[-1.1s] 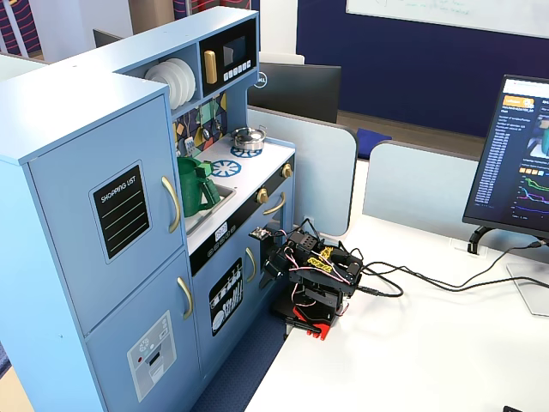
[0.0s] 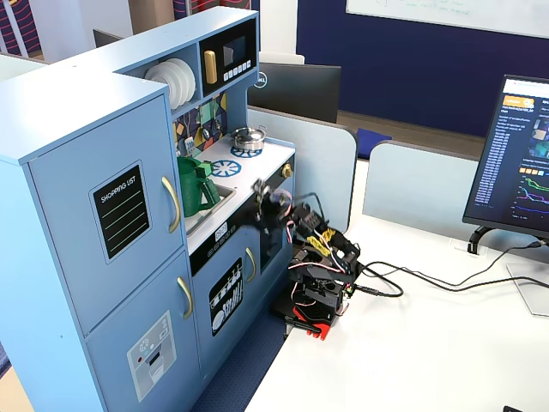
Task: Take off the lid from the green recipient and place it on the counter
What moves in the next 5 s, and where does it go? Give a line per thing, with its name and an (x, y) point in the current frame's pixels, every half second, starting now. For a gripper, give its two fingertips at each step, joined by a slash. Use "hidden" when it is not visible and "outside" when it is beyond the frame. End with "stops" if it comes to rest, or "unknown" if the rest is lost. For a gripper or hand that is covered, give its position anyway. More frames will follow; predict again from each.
green lid: (189, 167) (189, 167) (189, 167) (189, 167) (189, 167) (192, 158) (201, 155) (218, 162) (236, 170) stops
robot gripper: (232, 229)/(235, 223) (211, 194)/(225, 178) (198, 183)/(212, 165) (194, 175)/(209, 161) (197, 173)/(206, 165) (201, 163)/(209, 156) (210, 159)/(218, 152) (227, 166)/(234, 160) (244, 173)/(250, 168) (238, 176)/(252, 170) (243, 189)/(256, 182)

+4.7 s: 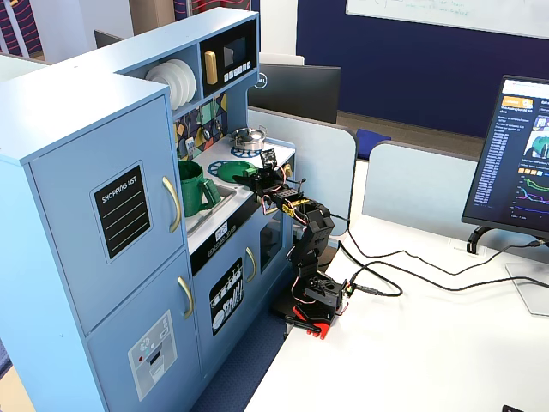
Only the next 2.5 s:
robot gripper: (233, 178)/(252, 170) (250, 197)/(258, 190) (251, 238)/(254, 232) (255, 275)/(257, 271) (261, 285)/(263, 283) (263, 286)/(265, 283)

